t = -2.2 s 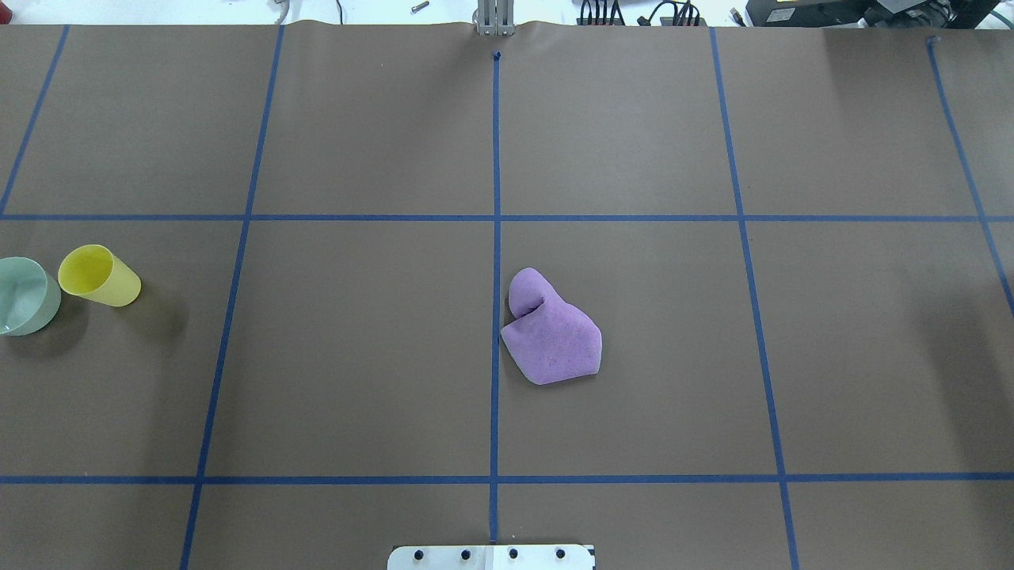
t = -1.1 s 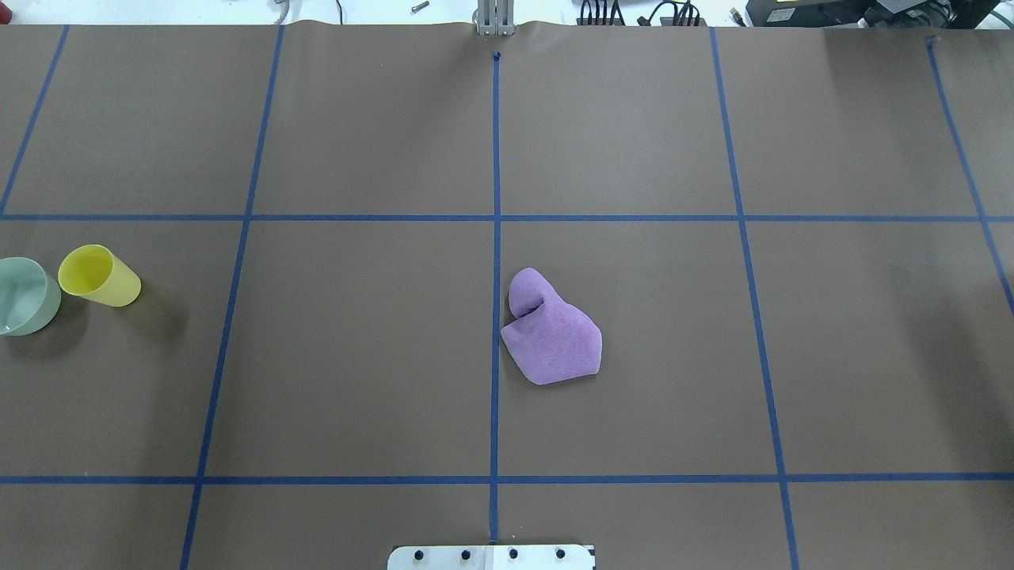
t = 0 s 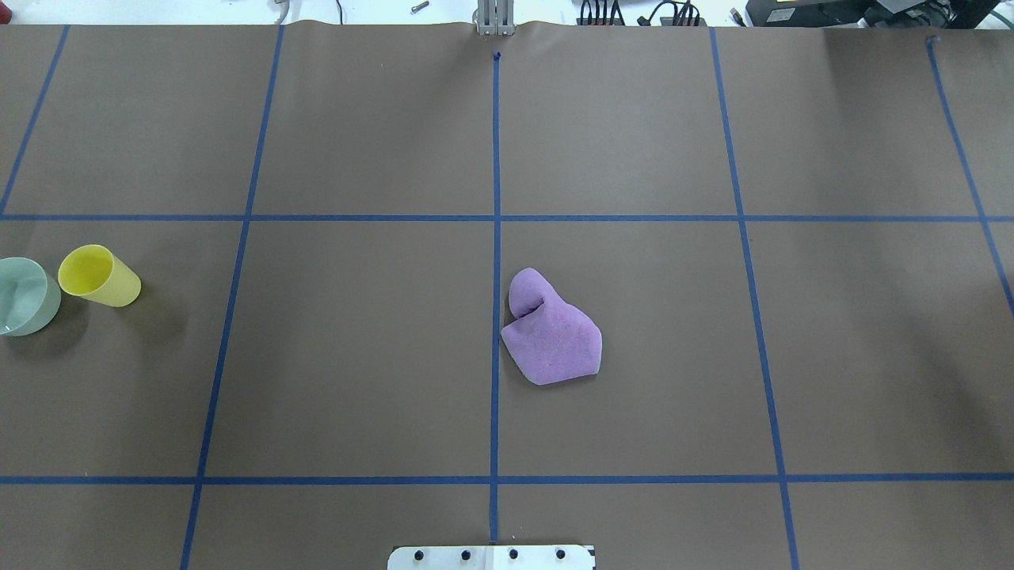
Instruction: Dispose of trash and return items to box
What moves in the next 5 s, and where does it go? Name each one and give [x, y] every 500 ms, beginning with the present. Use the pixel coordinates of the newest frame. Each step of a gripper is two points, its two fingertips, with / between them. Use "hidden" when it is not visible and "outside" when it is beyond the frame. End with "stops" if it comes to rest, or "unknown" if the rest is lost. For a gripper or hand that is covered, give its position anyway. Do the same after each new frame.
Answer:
yellow cup: [100, 275] [100, 275] [100, 275] [101, 275] [103, 274] [103, 273] [81, 266] hidden hidden hidden hidden
robot's left gripper: outside outside/[38, 230] [22, 231]/[72, 238] [34, 236]/[74, 242] [53, 252]/[79, 256] [67, 258]/[68, 259] outside outside outside outside outside
robot's right gripper: outside [964, 198]/outside [961, 200]/outside [963, 200]/outside [964, 200]/outside [964, 200]/outside [963, 201]/outside stops

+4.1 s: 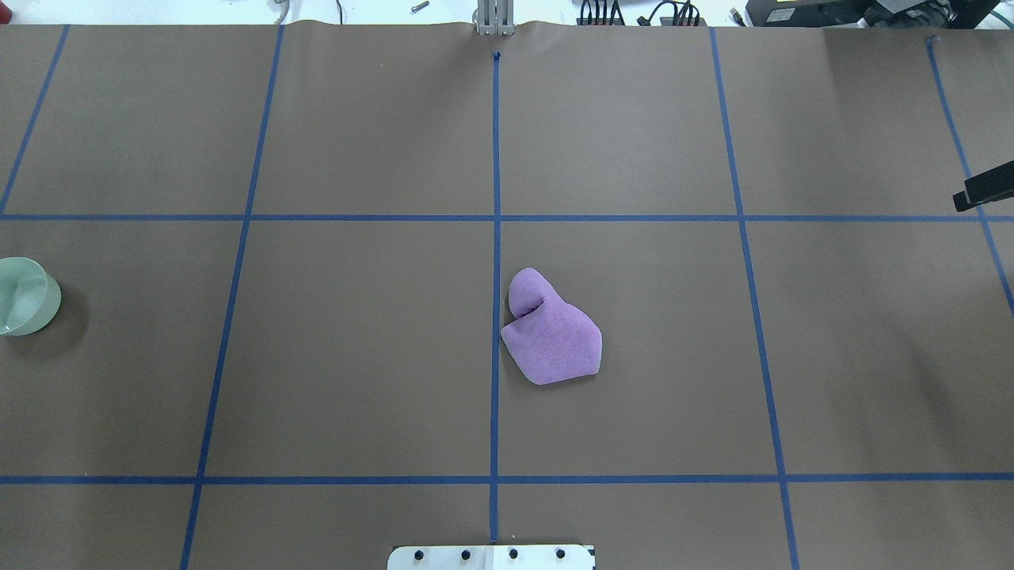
robot's left gripper: outside outside outside outside outside outside outside outside outside/[29, 250] outside/[17, 269] outside

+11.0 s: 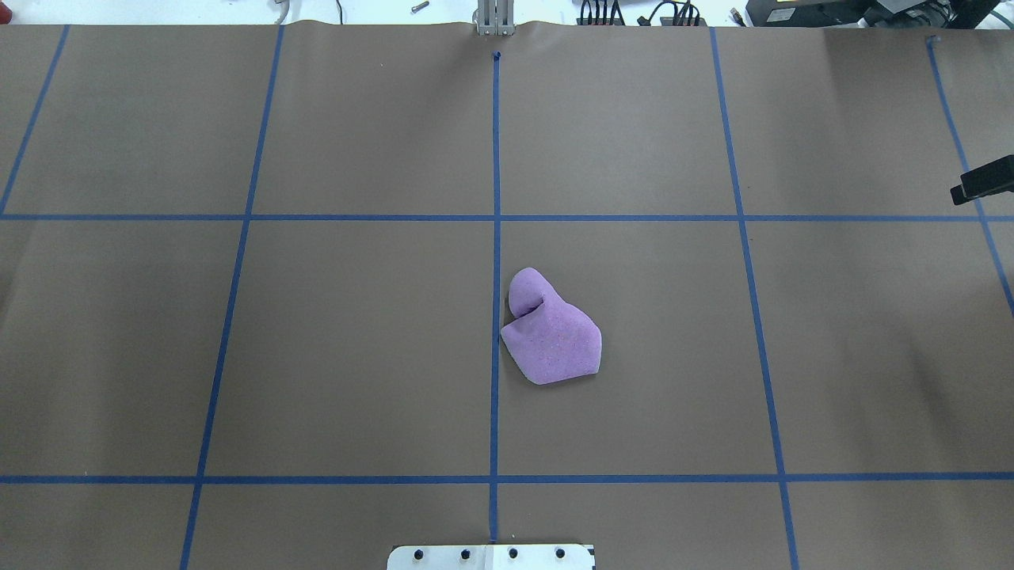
purple cloth: [551, 329] [551, 329] [551, 329] [551, 329] [551, 329] [551, 329] [551, 329] [551, 328] [560, 312] [575, 285] [738, 259]
robot's right gripper: [956, 197]/outside [955, 196]/outside [891, 202]/[958, 199] [692, 235]/[759, 242] [573, 297]/[641, 311] [524, 309]/[589, 324] [524, 308]/[580, 320] [528, 307]/[565, 315] [537, 300]/[539, 300] [581, 257]/[583, 257] [748, 195]/[750, 195]

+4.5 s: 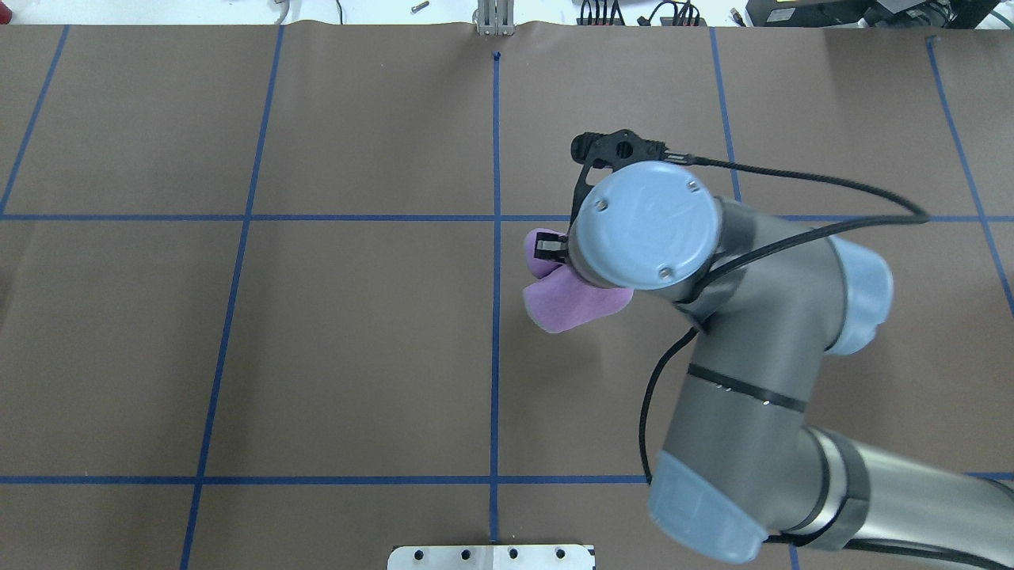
purple cloth: [575, 283] [745, 258] [914, 233] hidden hidden hidden hidden hidden hidden hidden hidden
robot's right gripper: [586, 254]/[588, 255] [757, 194]/[759, 194] [1001, 188]/[1003, 187] outside outside outside outside outside outside outside outside

